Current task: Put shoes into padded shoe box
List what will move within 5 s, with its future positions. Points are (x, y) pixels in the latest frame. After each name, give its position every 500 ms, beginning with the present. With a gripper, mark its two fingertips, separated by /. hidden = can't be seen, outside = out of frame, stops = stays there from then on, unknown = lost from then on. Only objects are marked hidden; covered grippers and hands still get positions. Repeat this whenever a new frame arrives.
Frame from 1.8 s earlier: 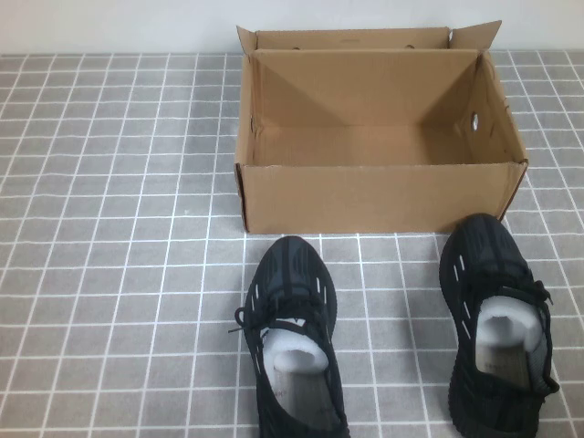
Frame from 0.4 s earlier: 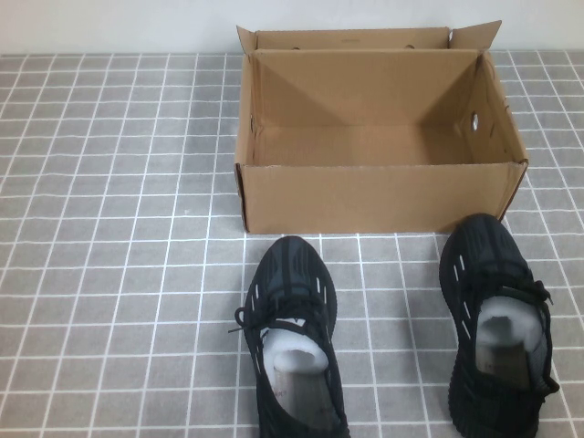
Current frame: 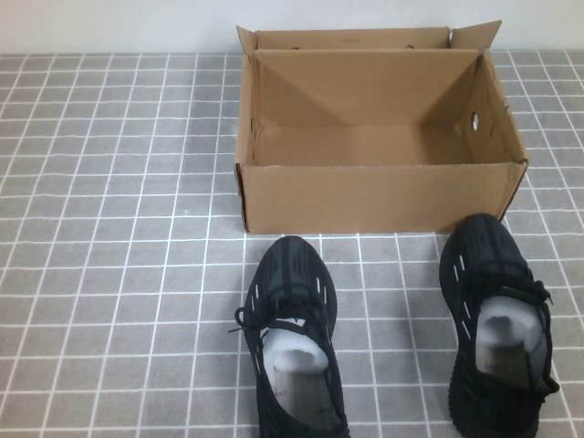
black sneaker: (496, 327) (496, 327) (496, 327) (496, 327) (496, 327) (496, 327) (496, 327) (496, 327) (476, 340) (434, 165) (365, 51)
robot's right gripper: outside outside outside outside (537, 275)/(552, 253) (501, 263)/(521, 230) (495, 277)/(515, 246) (496, 280)/(504, 269) (506, 232)/(506, 232) outside outside

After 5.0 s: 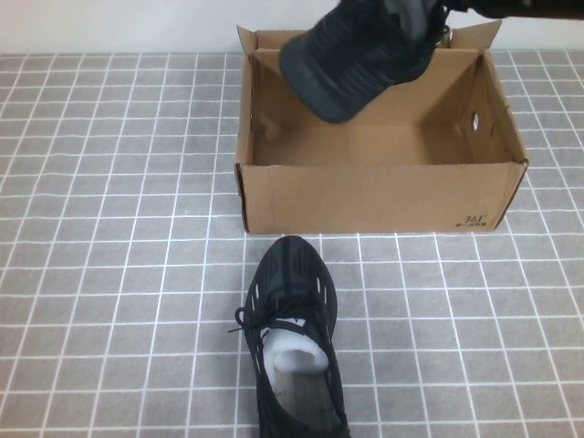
black sneaker: (365, 51) (411, 62) (388, 73) (370, 84) (372, 101) (364, 112) (361, 118) (361, 122) stops
robot's right gripper: outside outside outside outside outside (365, 2)/(365, 2) (361, 7)/(361, 7) (357, 29)/(358, 29) (352, 12)/(374, 8) outside outside

